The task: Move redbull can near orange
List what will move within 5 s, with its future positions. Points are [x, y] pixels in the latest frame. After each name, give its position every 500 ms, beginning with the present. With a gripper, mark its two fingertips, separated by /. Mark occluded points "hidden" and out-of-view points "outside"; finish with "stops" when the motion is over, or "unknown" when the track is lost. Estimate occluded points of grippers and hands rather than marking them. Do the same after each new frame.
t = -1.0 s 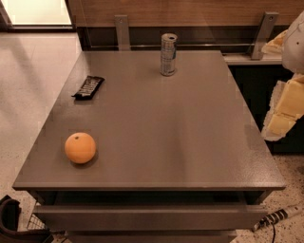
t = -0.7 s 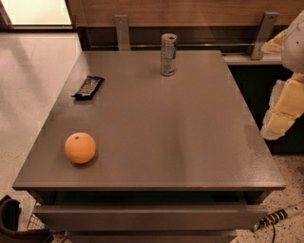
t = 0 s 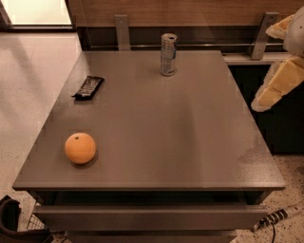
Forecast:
robot gripper with tan fingers: [257, 108]/[267, 31] [235, 84]/[261, 18] [216, 73]/[250, 16] [205, 68]/[243, 18] [202, 67]/[240, 19] [183, 67]/[217, 30] [169, 69]/[200, 40] [162, 70]/[191, 44] [157, 70]/[185, 45] [154, 63]/[173, 48] [156, 60]/[164, 51]

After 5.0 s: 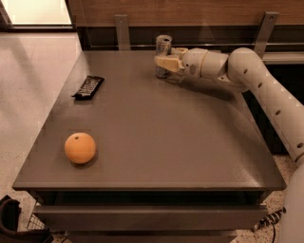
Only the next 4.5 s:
silver Red Bull can: [163, 56] [161, 55] [160, 54] [155, 67] [151, 81] [144, 101] [138, 121] stops
robot gripper with tan fingers: [156, 60]/[164, 51] [154, 59]/[162, 50] [152, 57]/[161, 48] [146, 72]/[156, 61] [141, 87]/[152, 74] [134, 108]/[146, 93] [127, 130]/[141, 112] stops

